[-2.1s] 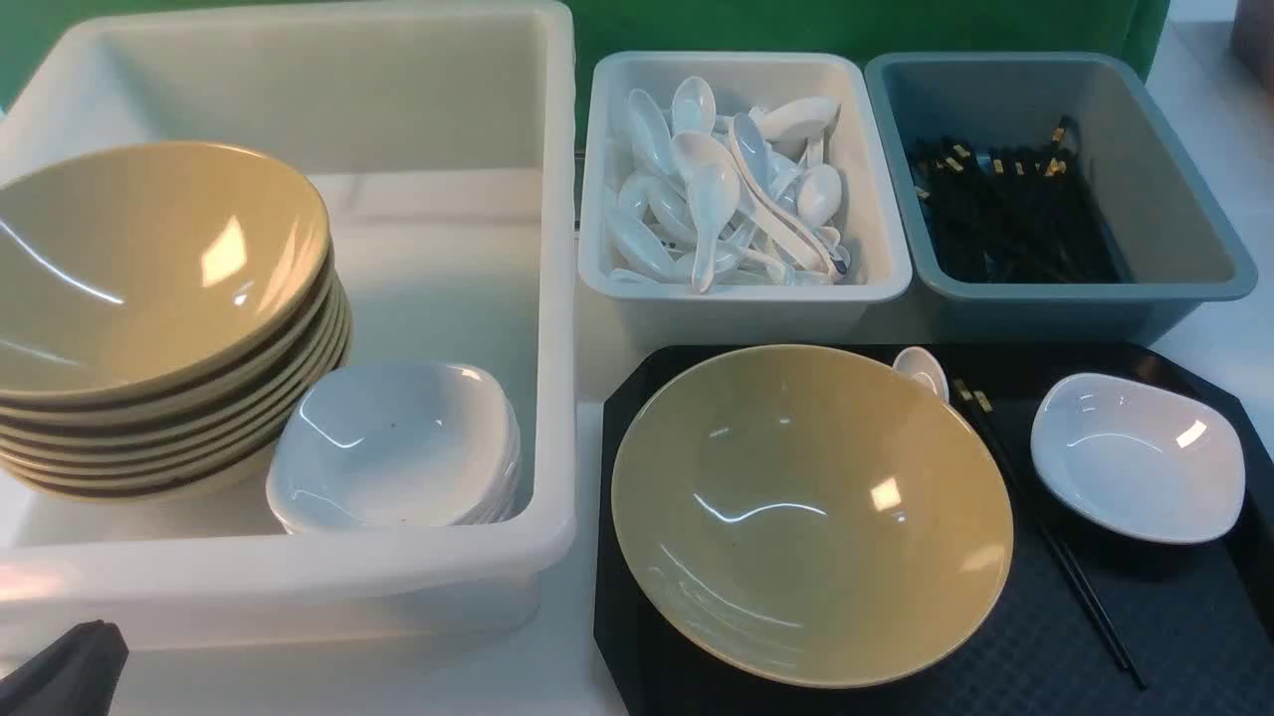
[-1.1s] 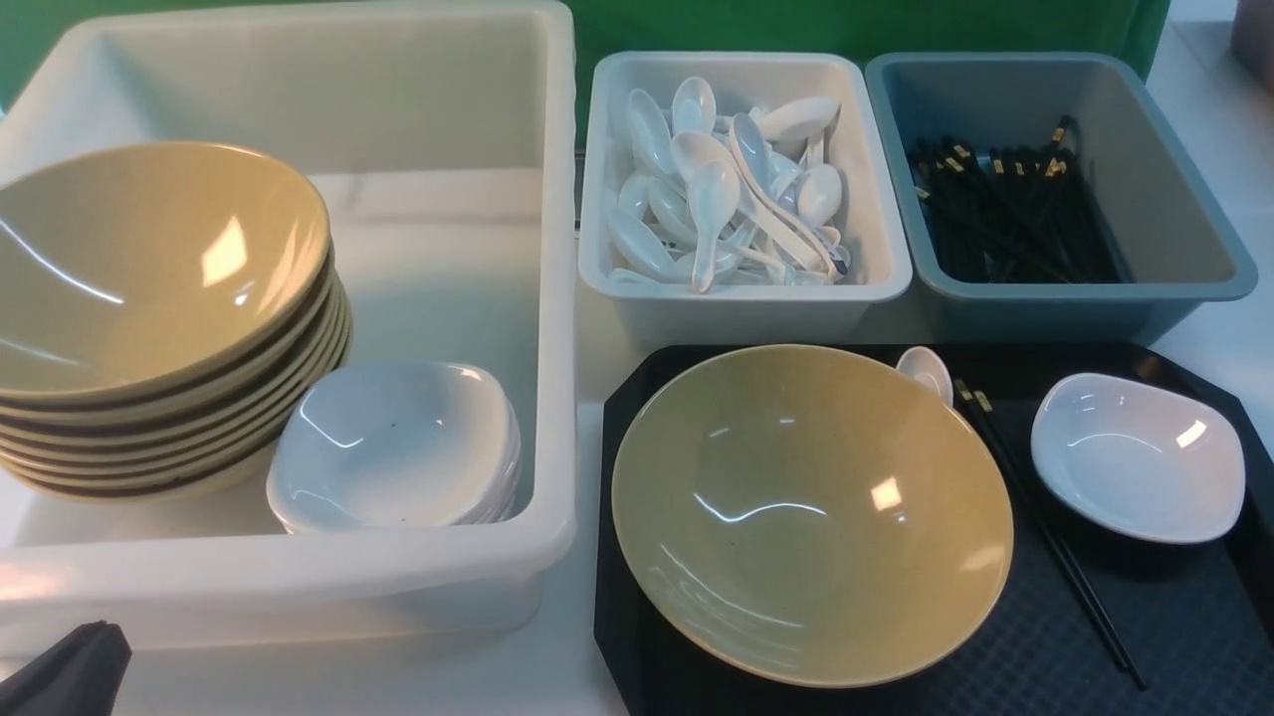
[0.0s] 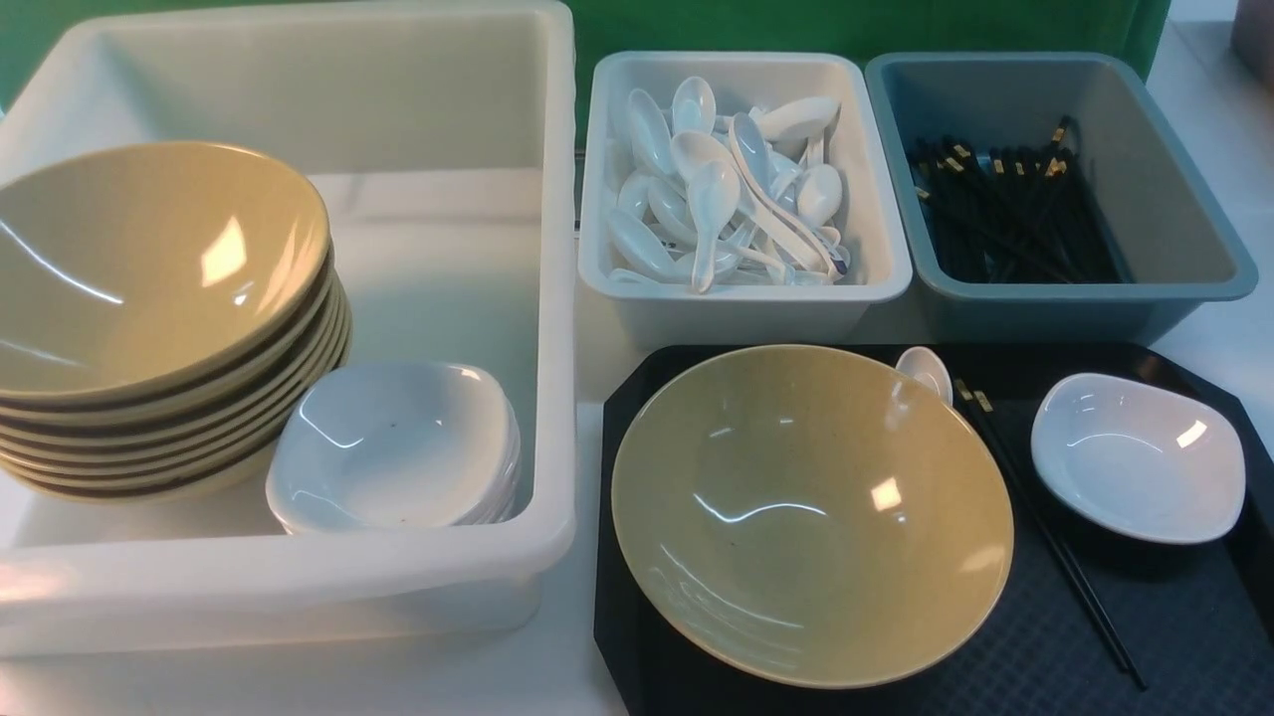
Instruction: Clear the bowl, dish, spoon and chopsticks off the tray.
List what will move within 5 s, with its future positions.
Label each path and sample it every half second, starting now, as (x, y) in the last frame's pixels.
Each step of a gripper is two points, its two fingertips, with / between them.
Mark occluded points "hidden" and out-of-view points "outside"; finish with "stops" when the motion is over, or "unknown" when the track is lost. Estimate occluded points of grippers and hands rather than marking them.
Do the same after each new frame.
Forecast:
large tan bowl: (812, 515) (812, 515) (812, 515) (812, 515) (812, 515) (862, 534) (902, 549) (904, 549) (919, 536) (751, 355) (291, 16)
robot's left gripper: outside outside outside (584, 278)/(585, 279) (869, 486)/(870, 487) (1042, 613)/(1043, 614) (876, 418)/(881, 421) (748, 415)/(787, 452) (811, 443)/(815, 446) (785, 236)/(787, 237) outside
robot's right gripper: outside outside outside outside (1267, 543)/(1272, 541) stops

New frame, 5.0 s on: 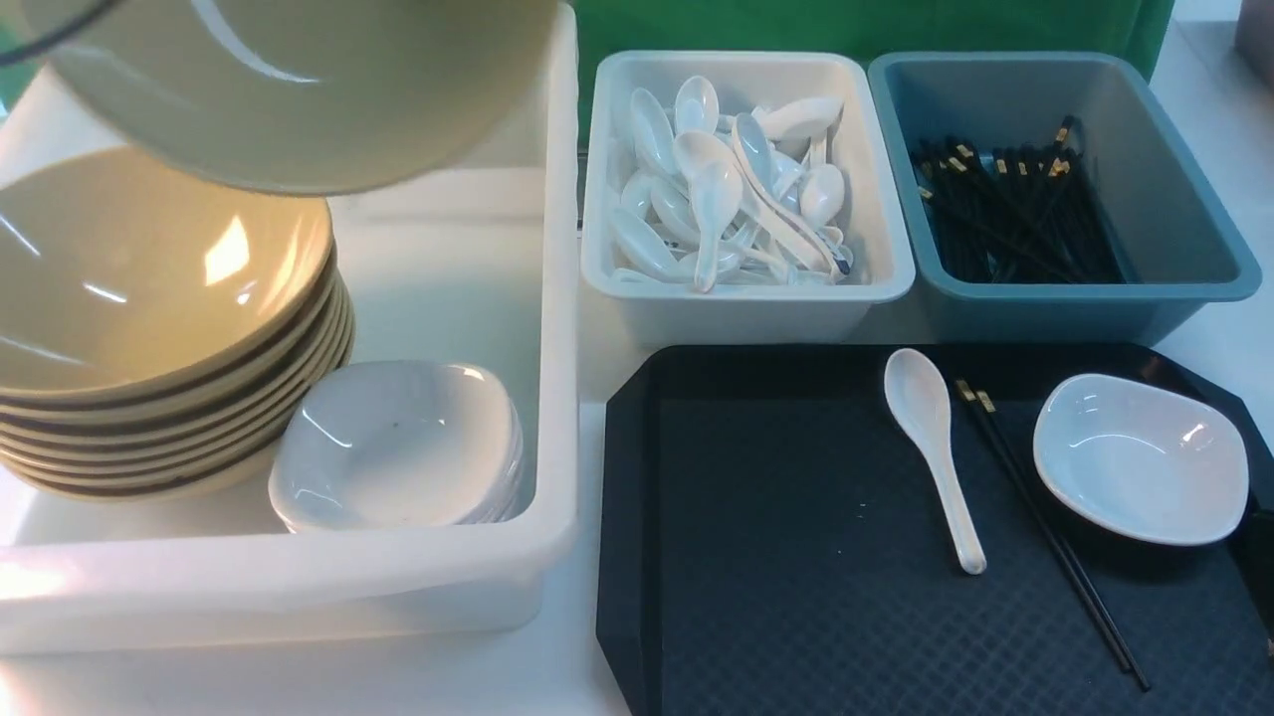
large tan bowl: (291, 16) (109, 211) (127, 251) stops
white soup spoon: (934, 453) (934, 453) (934, 453) (934, 453) (934, 453) (929, 460) (832, 264) (757, 207) (727, 219) stops
pair of black chopsticks: (1049, 529) (1049, 529) (1049, 529) (1049, 529) (1049, 529) (1049, 529) (1049, 529) (1049, 529) (1049, 529) (1049, 529) (1011, 527)
small white dish: (1139, 457) (1139, 457) (1139, 457) (1139, 457) (1139, 457) (1139, 457) (1139, 457) (1139, 457) (1139, 457) (1139, 457) (1121, 422)
robot's left gripper: outside outside outside outside (354, 574)/(354, 575) (343, 671)/(343, 671) (339, 624)/(339, 624) (337, 639)/(337, 639) (306, 640)/(307, 640) (304, 618)/(304, 619) (302, 617)/(302, 618)
robot's right gripper: (1260, 536)/(1269, 534) (1259, 533)/(1268, 531) (1255, 533)/(1264, 532) (1236, 557)/(1250, 554) (1027, 514)/(1090, 497) (924, 509)/(971, 491) (900, 390)/(918, 379) (807, 88)/(840, 72) (1004, 268)/(1064, 248) (1022, 551)/(1077, 533) (986, 522)/(1000, 515)

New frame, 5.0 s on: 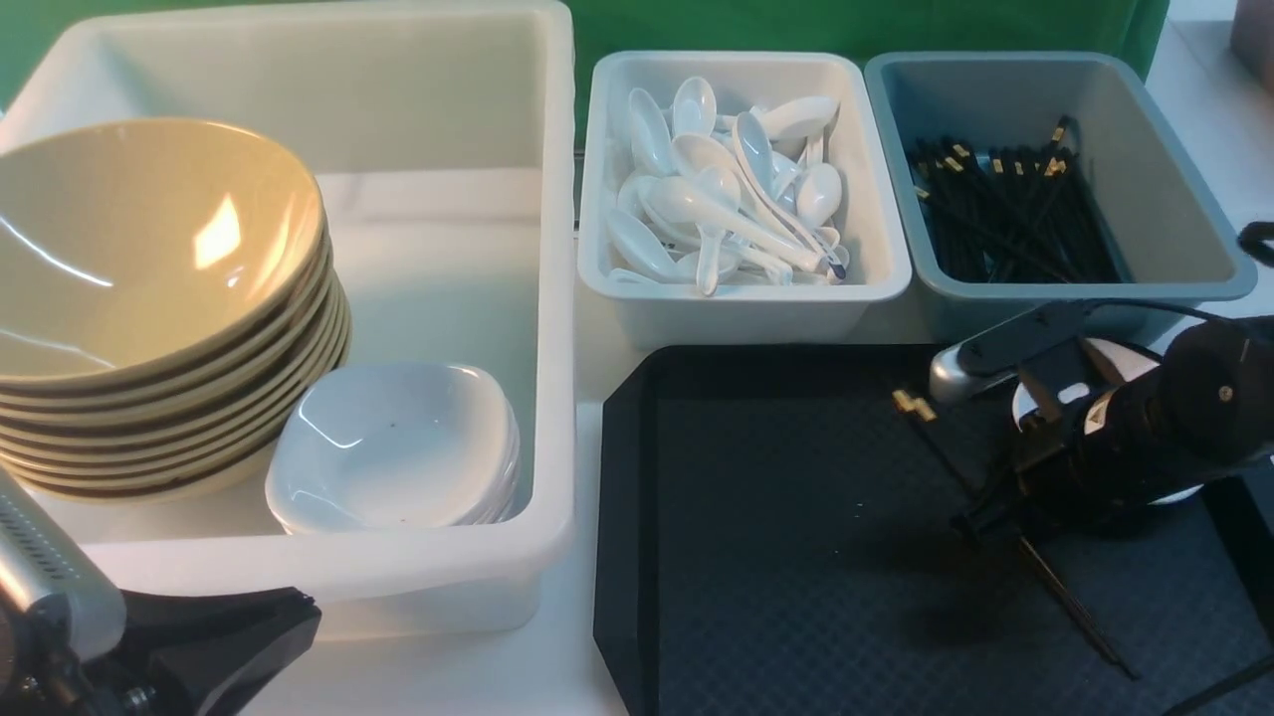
pair of black chopsticks: (1011, 527) (972, 545) (971, 533) (971, 533) (964, 541) (955, 513) (1023, 276) (1042, 154) (1003, 211) stops
small white dish: (1121, 422) (1121, 422) (1121, 422) (1121, 422) (1121, 422) (1121, 422) (1121, 422) (1121, 422) (1121, 422) (1121, 422) (1046, 361)
robot's right gripper: (986, 522)/(1000, 515) (980, 467)/(985, 463) (1116, 28)/(1122, 26) (985, 458)/(1005, 440) (899, 534)/(953, 480) (884, 531)/(895, 518) (939, 284)/(954, 269) outside (1111, 254)/(1177, 261) (1143, 483)/(1209, 512) (1121, 467)/(1168, 498)

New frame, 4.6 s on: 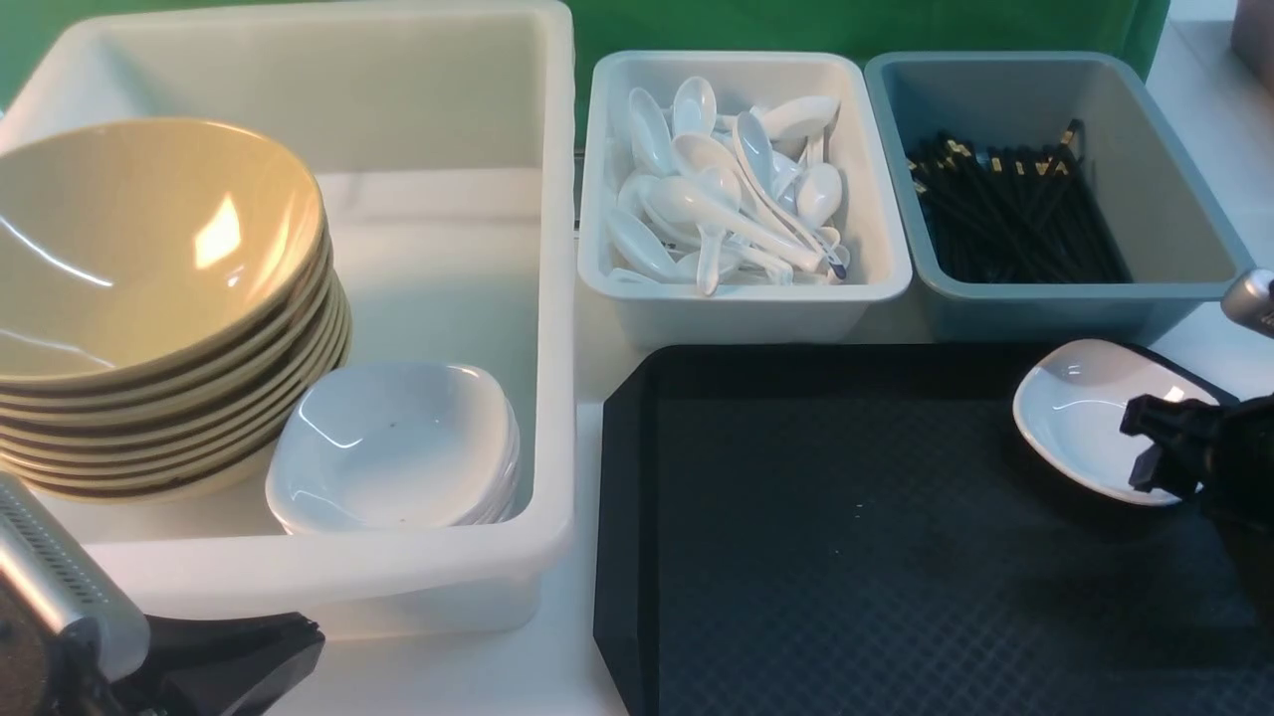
small white dish: (1121, 422) (1027, 346) (933, 271) (727, 306) (445, 416) (388, 438) stops
robot's left gripper: (304, 642)/(304, 642) (305, 642)/(305, 642) (297, 618)/(298, 618) (244, 604)/(244, 605) (234, 602)/(235, 602) stops
robot's right gripper: (1139, 473)/(1202, 504) (1126, 463)/(1162, 486) (1110, 382)/(1120, 383) (597, 253)/(608, 247) (509, 298)/(557, 252) (1116, 99)/(1123, 93) (971, 596)/(975, 588) outside outside outside outside

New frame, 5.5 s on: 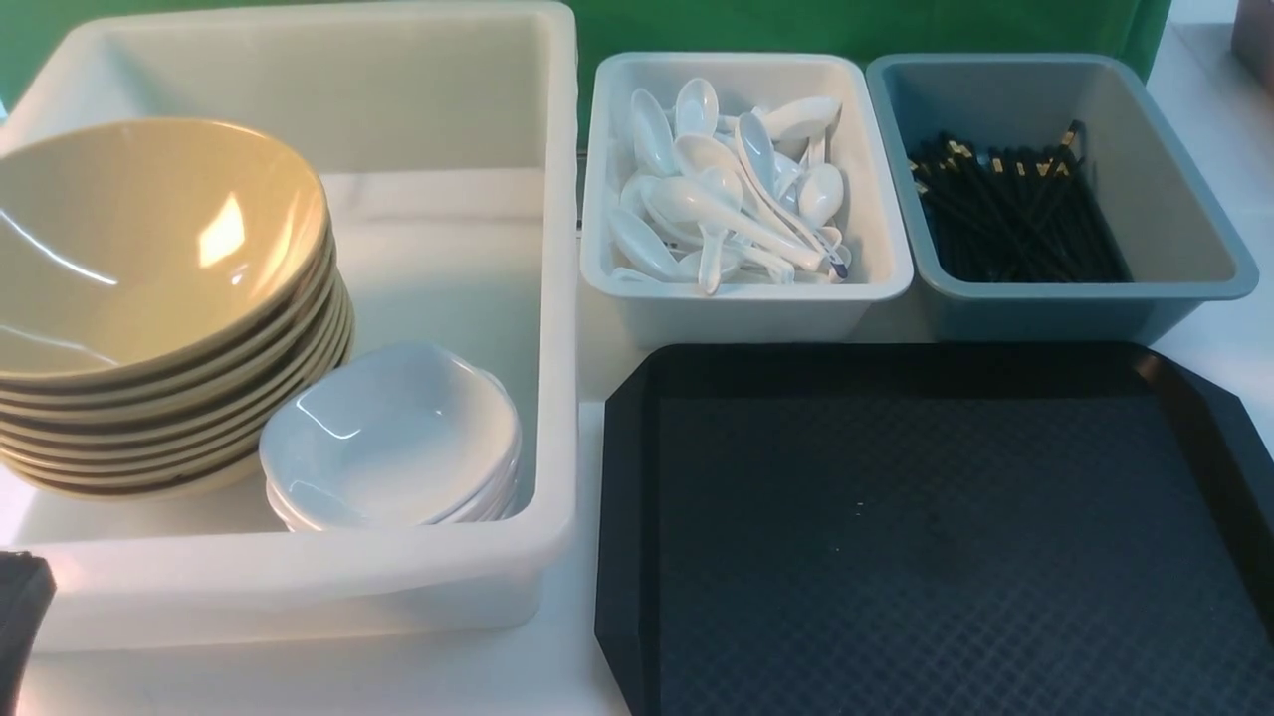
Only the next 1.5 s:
robot's left gripper: (28, 578)/(29, 578) (82, 647)/(82, 647) stops

